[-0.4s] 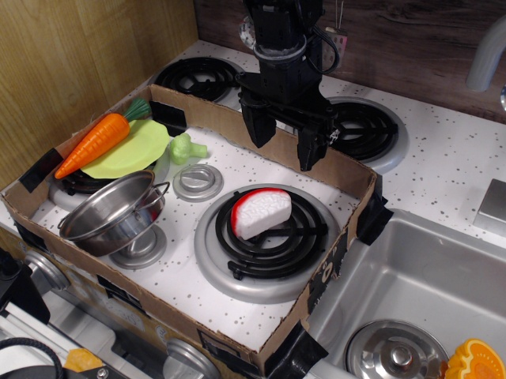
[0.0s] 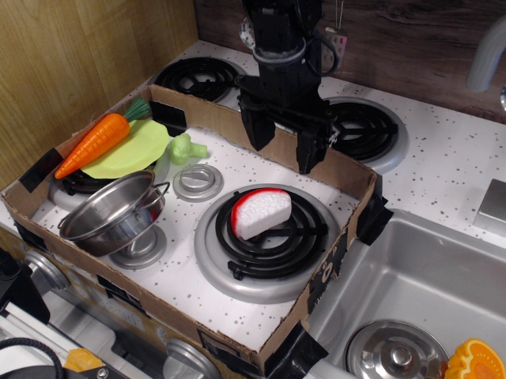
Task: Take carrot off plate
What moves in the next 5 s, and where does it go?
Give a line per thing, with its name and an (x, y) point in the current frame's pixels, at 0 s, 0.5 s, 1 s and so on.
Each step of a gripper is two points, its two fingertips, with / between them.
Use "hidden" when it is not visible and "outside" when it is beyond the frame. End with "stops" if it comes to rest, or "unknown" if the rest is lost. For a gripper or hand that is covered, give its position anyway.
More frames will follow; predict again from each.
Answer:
orange toy carrot: (101, 140) (101, 140) (101, 140) (101, 140) (101, 140) (103, 140) (111, 142) (111, 143) (117, 129) (143, 95) (175, 104)
black robot gripper: (259, 149)/(305, 173) (211, 125)/(256, 150) (164, 101)/(208, 128) (128, 107)/(172, 132) (106, 123)/(150, 147) (96, 127)/(138, 150) (103, 137)/(142, 159) (105, 139)/(135, 156) (111, 127)/(138, 143) (141, 95)/(166, 113) (178, 106)/(197, 123)

